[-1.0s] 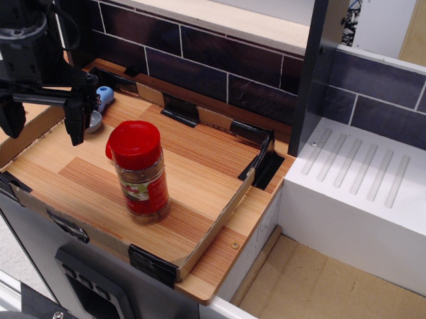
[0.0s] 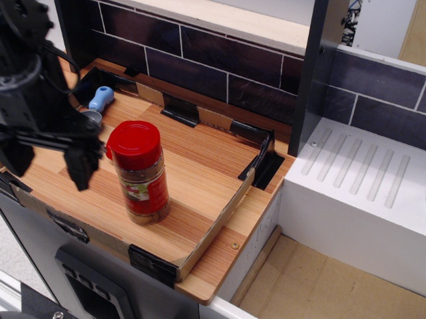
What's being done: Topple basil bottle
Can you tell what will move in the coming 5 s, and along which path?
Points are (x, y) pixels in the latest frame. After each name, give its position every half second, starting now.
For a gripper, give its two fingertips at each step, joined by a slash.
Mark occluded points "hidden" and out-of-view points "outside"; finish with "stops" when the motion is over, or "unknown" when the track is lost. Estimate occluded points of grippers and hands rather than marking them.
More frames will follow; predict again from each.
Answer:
basil bottle with red lid: (141, 174) (142, 174) (144, 171) (150, 165) (152, 161) (146, 164) (119, 177) (126, 181) (136, 185) (153, 175) (164, 180)
black robot gripper: (19, 175)/(82, 190) (71, 184)/(134, 200) (104, 177)/(162, 193) (111, 157)/(171, 172) (116, 140)/(175, 151) (112, 143)/(168, 150) (85, 150)/(142, 163) (102, 143)/(157, 162) (122, 144)/(172, 161) (141, 141)/(190, 155) (151, 146)/(200, 154)

